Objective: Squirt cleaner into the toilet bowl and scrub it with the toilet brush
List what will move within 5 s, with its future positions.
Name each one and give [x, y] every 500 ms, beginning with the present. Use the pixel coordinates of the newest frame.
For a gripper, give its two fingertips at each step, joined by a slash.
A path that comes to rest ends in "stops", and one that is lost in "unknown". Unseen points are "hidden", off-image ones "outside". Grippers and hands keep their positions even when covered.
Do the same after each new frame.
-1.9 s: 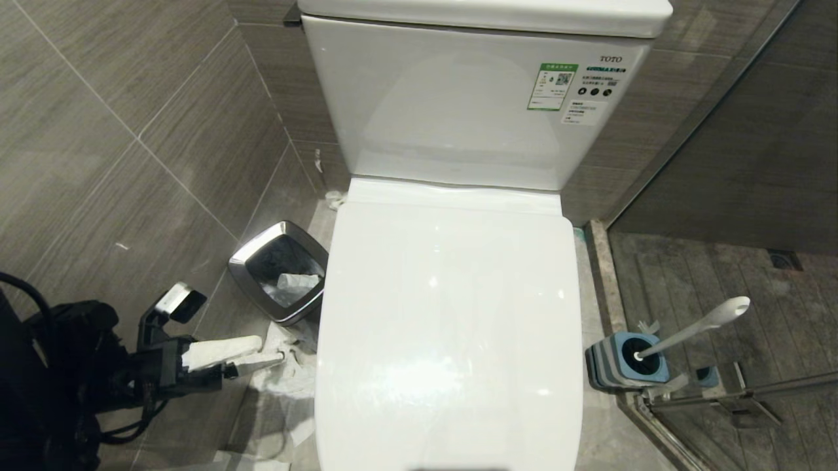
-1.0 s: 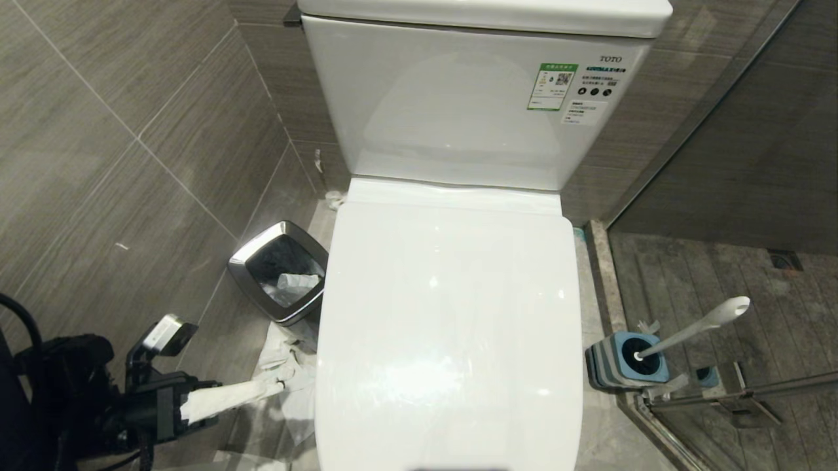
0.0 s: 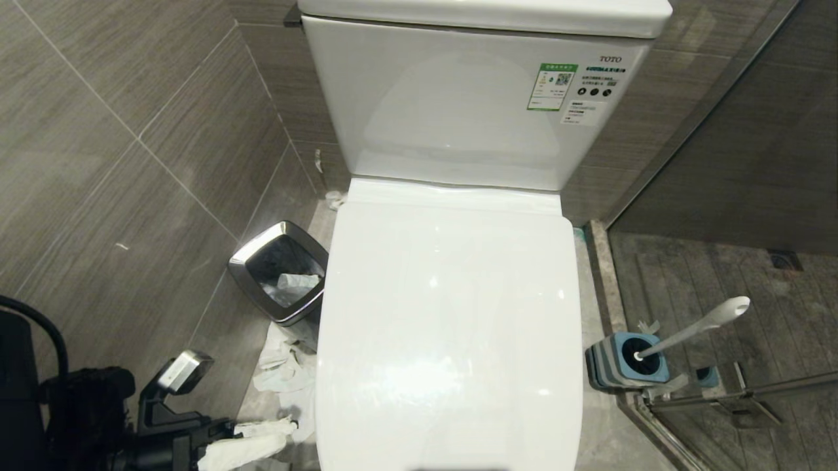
robot's left gripper: [295, 431]/[286, 448] [308, 435]/[308, 452] [310, 437]/[311, 456] [314, 439]/[317, 458] [316, 440]/[325, 461] [325, 442]/[337, 468] [335, 448]/outside [327, 456]/outside [331, 465]/outside outside [328, 453]/outside

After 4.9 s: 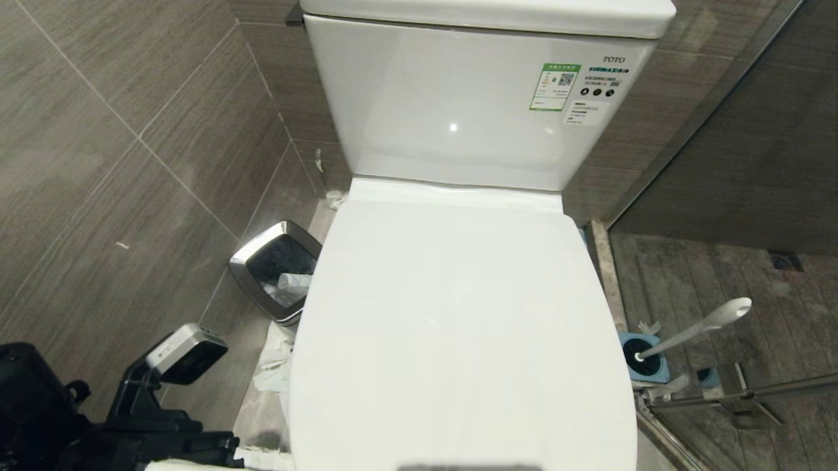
white toilet lid: [462, 366] [465, 363] [468, 360] [473, 355] [481, 340] [491, 308] [503, 228] [506, 149] [508, 105] [504, 86] [499, 68]
white toilet seat: hidden hidden hidden [471, 367] [478, 356] [489, 329] [502, 260] [505, 180] [506, 134] [503, 108] [497, 86]
robot's left gripper: [323, 467]/outside [337, 414]/[286, 413] [348, 372]/[300, 358] [359, 375]/[312, 360] [356, 336]/[289, 302] [361, 291]/[296, 246] [363, 241]/[290, 162] [360, 197]/[255, 50] [355, 153]/outside [368, 120]/outside [377, 75]/outside

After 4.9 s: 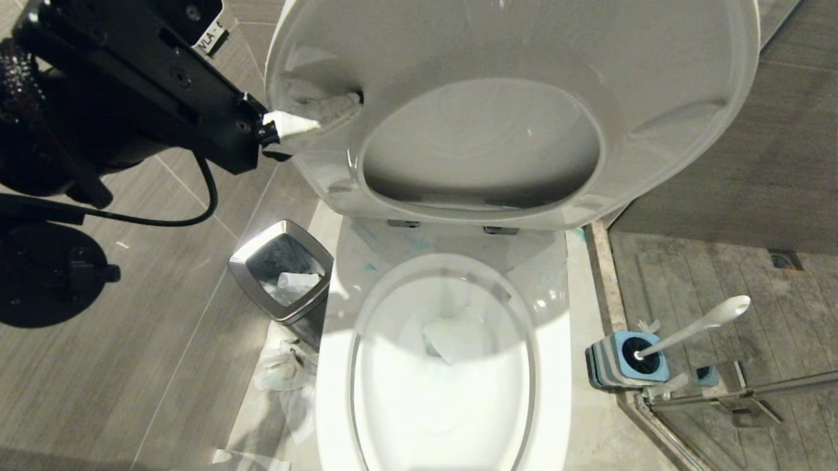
white toilet lid: [500, 71] [494, 57] [488, 53] [485, 56] [481, 58] stops
white toilet seat: [498, 89] [491, 70] [487, 63] [483, 64] stops
robot's left gripper: [377, 83]/outside [373, 21]/outside [384, 21]/outside [397, 46]/outside [405, 77]/[368, 5] [406, 98]/[375, 41] [398, 76]/[361, 5] outside outside stops

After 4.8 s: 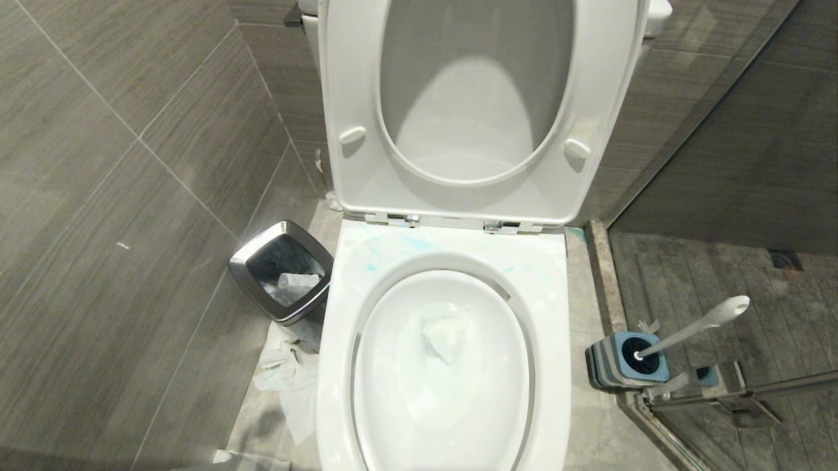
robot's left gripper: outside outside [115, 273]/outside outside outside stops

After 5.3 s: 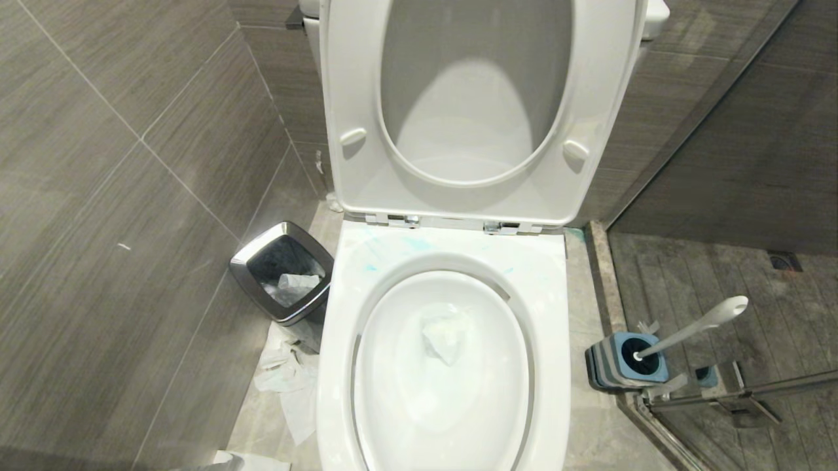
white toilet lid: [479, 60] [479, 60] [479, 60] [479, 60] [483, 54] [488, 45] [497, 33] [509, 19] [512, 16] [529, 5] [536, 3]
white toilet seat: [478, 65] [478, 65] [478, 65] [478, 65] [481, 59] [487, 50] [496, 38] [507, 24] [511, 21] [528, 9] [534, 7]

